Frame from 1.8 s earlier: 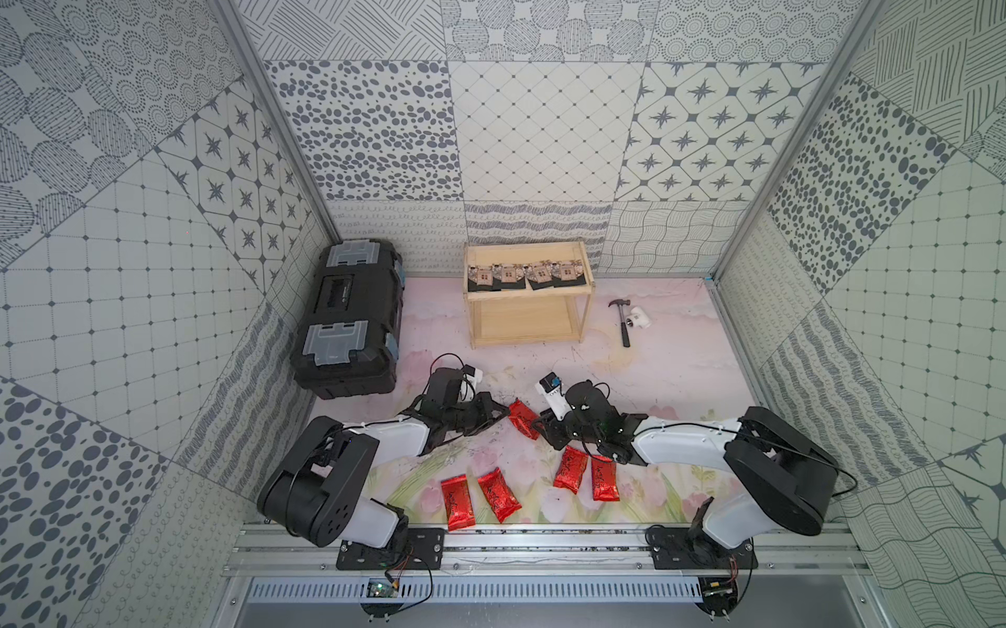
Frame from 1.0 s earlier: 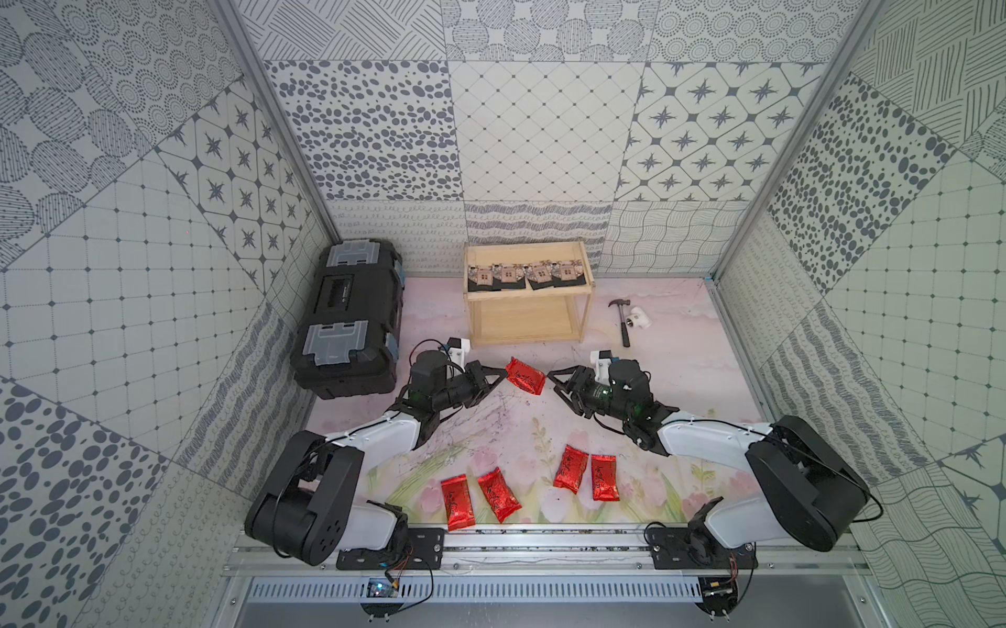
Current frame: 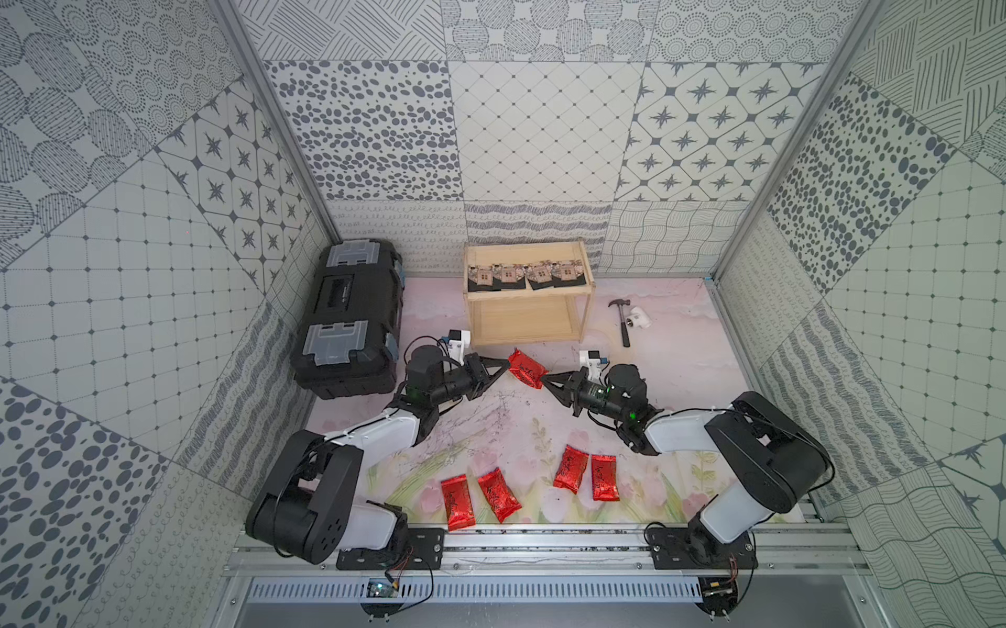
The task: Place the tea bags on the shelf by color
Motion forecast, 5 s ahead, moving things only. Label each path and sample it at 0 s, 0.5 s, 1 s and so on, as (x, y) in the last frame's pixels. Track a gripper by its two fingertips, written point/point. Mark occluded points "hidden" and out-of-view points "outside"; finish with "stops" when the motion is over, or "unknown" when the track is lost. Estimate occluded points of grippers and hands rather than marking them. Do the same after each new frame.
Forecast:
red tea bag: (528, 369) (514, 353) (499, 338) (489, 327) stops
robot's left gripper: (506, 364)/(507, 363) (467, 358)/(484, 344) (442, 383)/(463, 367) (436, 391)/(458, 375) (435, 392)/(458, 376) (435, 394)/(458, 378) (436, 394)/(458, 379) (436, 396)/(459, 381) stops
robot's right gripper: (542, 378)/(542, 378) (525, 352)/(526, 353) (508, 349)/(509, 350) (496, 337)/(497, 338) (495, 332)/(495, 333) (493, 329)/(495, 334) (487, 329)/(490, 337) (485, 336)/(489, 343) (497, 331)/(498, 331) (510, 319)/(510, 320) (508, 321)/(508, 321)

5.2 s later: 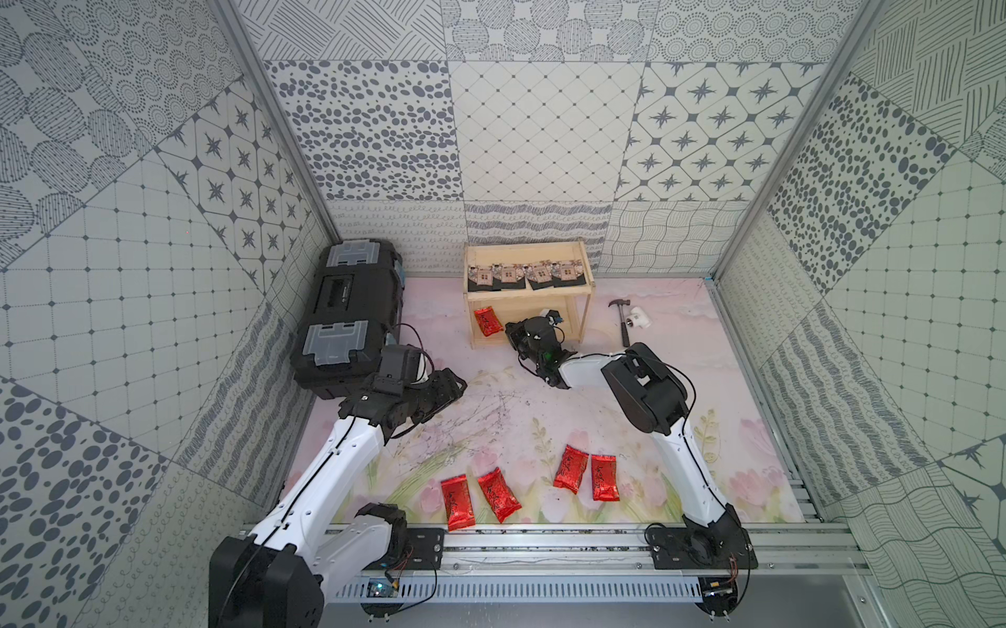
red tea bag: (571, 468) (571, 468) (571, 468) (571, 468) (571, 468) (571, 468) (571, 468) (568, 469) (564, 468) (534, 435) (522, 421)
robot's left gripper: (443, 397)/(464, 383) (443, 397)/(464, 383) (443, 397)/(464, 383) (443, 397)/(464, 382) (447, 399)/(467, 385) (477, 411)/(499, 401) (483, 409)/(507, 401) (482, 408)/(506, 400) (476, 406)/(501, 397) (466, 401)/(489, 389) (480, 406)/(500, 396)
robot's right gripper: (508, 324)/(508, 324) (503, 322)/(503, 322) (502, 326)/(502, 327) (498, 326)/(498, 327) (512, 336)/(515, 339) (540, 408)/(563, 413) (552, 459)/(593, 464) (550, 460)/(587, 467) (549, 453)/(571, 454) (514, 421)/(533, 413) (512, 411)/(532, 398)

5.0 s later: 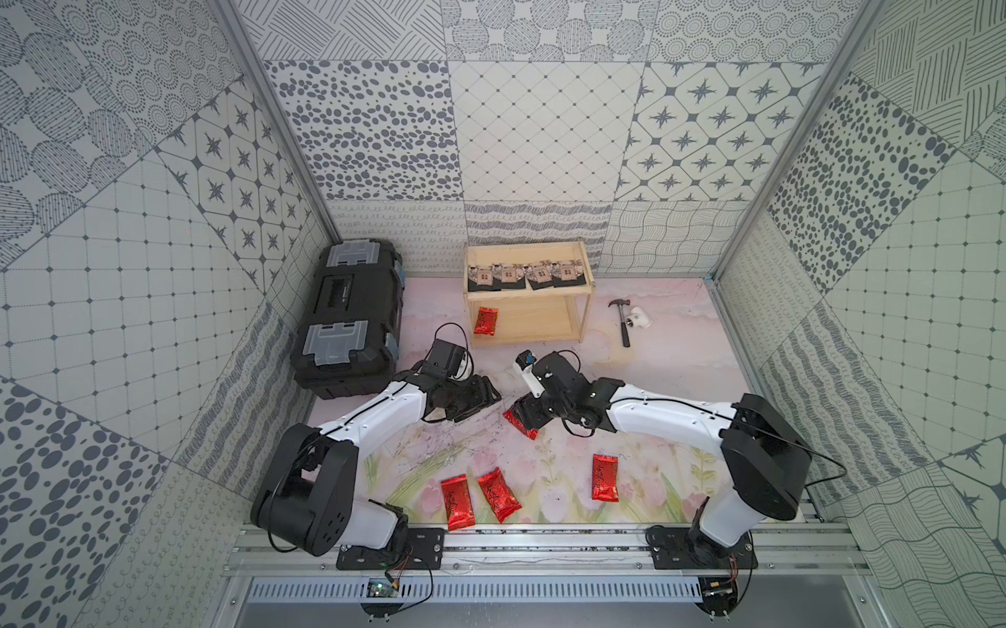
red tea bag: (522, 421) (523, 420) (525, 419) (528, 418) (528, 411) (527, 400) (528, 386) (534, 371) stops
robot's left gripper: (480, 406)/(499, 396) (500, 412)/(512, 406) (508, 412)/(516, 409) (515, 409)/(517, 408) (515, 403)/(516, 402) (513, 395)/(514, 395) (509, 381)/(510, 380) (515, 368)/(515, 367) stops
robot's right gripper: (512, 411)/(532, 398) (526, 417)/(531, 414) (532, 426)/(536, 424) (532, 426)/(536, 424) (536, 403)/(543, 400) (550, 391)/(558, 392) (568, 394)/(577, 401) (553, 382)/(555, 390) (552, 373)/(553, 377) (552, 369)/(553, 376) (550, 364)/(550, 369)

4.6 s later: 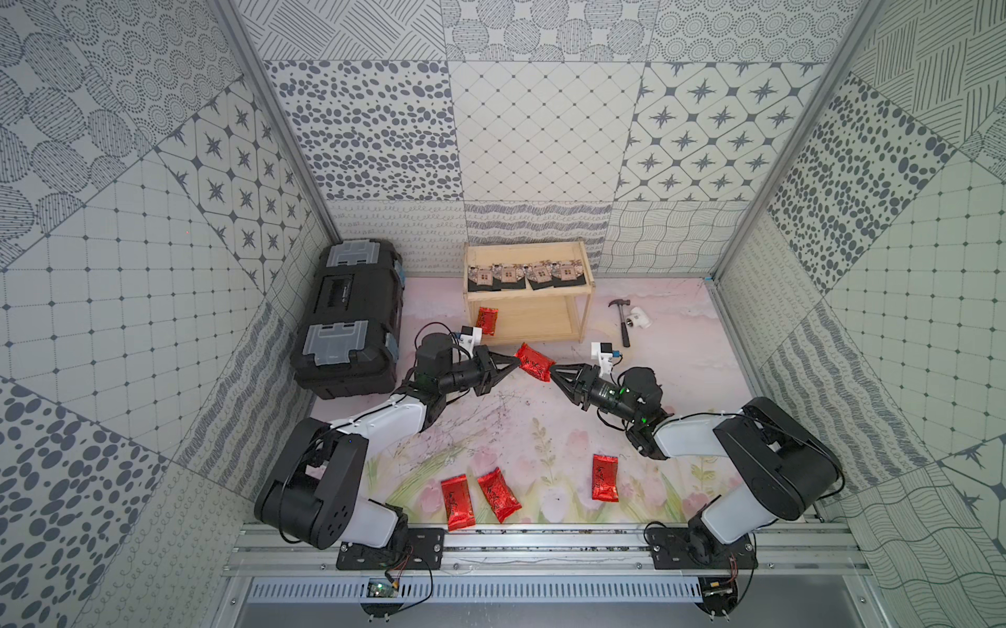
red tea bag: (534, 363) (534, 363) (534, 363) (534, 363) (534, 363) (534, 364) (526, 340) (516, 335) (517, 322) (510, 319) (506, 319)
robot's left gripper: (517, 362)/(517, 361) (516, 363)/(517, 362) (517, 361)/(517, 361) (517, 360)/(517, 359) (517, 360)/(517, 359) (516, 361)/(520, 353) (481, 355)/(491, 341) (458, 381)/(474, 367) (456, 389)/(473, 376) stops
robot's right gripper: (551, 367)/(552, 373) (550, 363)/(550, 367) (551, 364)/(551, 367) (550, 367)/(549, 370) (549, 368)/(549, 371) (547, 372)/(547, 373) (539, 345)/(539, 346) (525, 342)/(526, 343) (522, 331)/(522, 332) (514, 328)/(514, 328) (509, 328)/(509, 328)

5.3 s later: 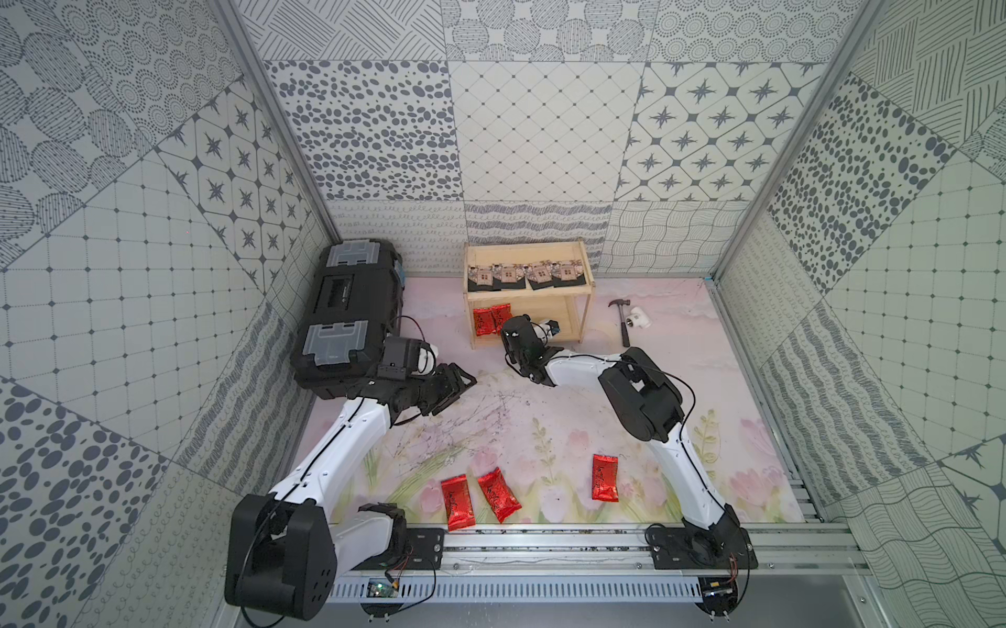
red tea bag: (605, 477) (605, 477) (605, 477) (605, 477) (605, 477) (586, 464) (557, 441) (532, 419) stops
robot's left gripper: (458, 392)/(474, 379) (459, 393)/(474, 380) (498, 405)/(516, 400) (509, 406)/(534, 407) (494, 401)/(521, 403) (481, 403)/(510, 403) (473, 405)/(502, 402) (485, 412)/(510, 407) (495, 409)/(517, 404) (508, 413)/(527, 408) (508, 413)/(526, 408)
robot's right gripper: (507, 327)/(509, 331) (507, 332)/(515, 348) (553, 395)/(575, 402) (599, 459)/(635, 462) (589, 476)/(625, 480) (587, 473)/(606, 474) (543, 435)/(559, 429) (528, 427)/(544, 415) (535, 420)/(550, 412) (542, 434)/(547, 431) (541, 438)/(546, 436)

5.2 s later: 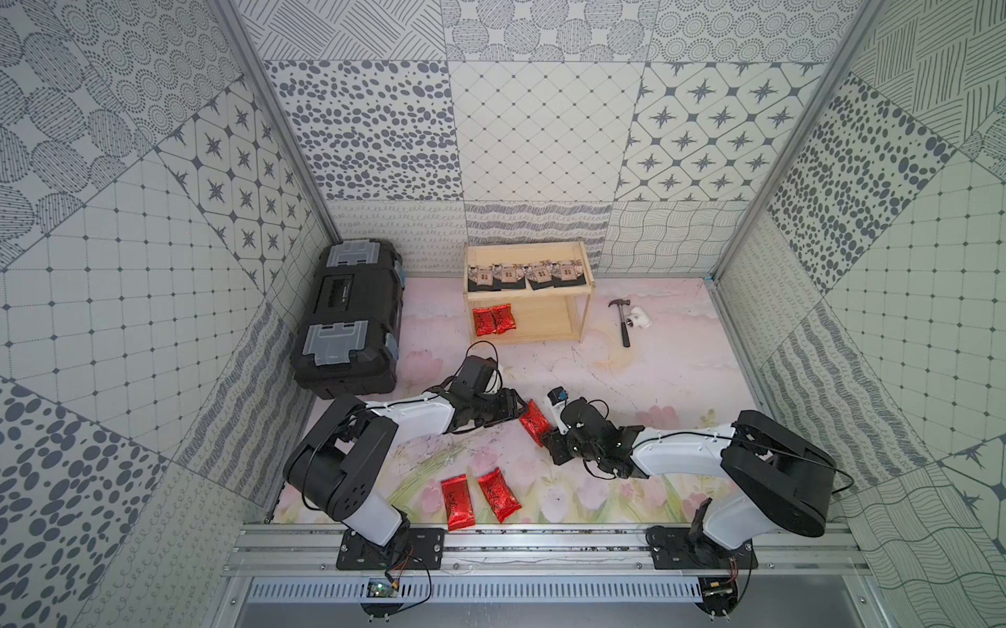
red tea bag: (536, 421) (536, 421) (534, 413) (539, 377) (547, 367) (548, 364) (547, 350) (534, 331) (530, 319) (527, 315) (523, 314)
robot's left gripper: (509, 411)/(526, 406) (521, 407)/(524, 406) (522, 397)/(523, 397) (520, 367)/(520, 366) (526, 357)/(527, 357) (528, 355)/(528, 355) (510, 358)/(523, 343) (482, 373)/(506, 356) (479, 388)/(503, 373) stops
robot's right gripper: (541, 439)/(546, 437) (542, 437)/(546, 436) (545, 414)/(558, 411) (575, 386)/(580, 398) (567, 379)/(568, 387) (562, 377)/(562, 378) (560, 365)/(560, 365) (541, 343)/(541, 343) (534, 329)/(534, 329) stops

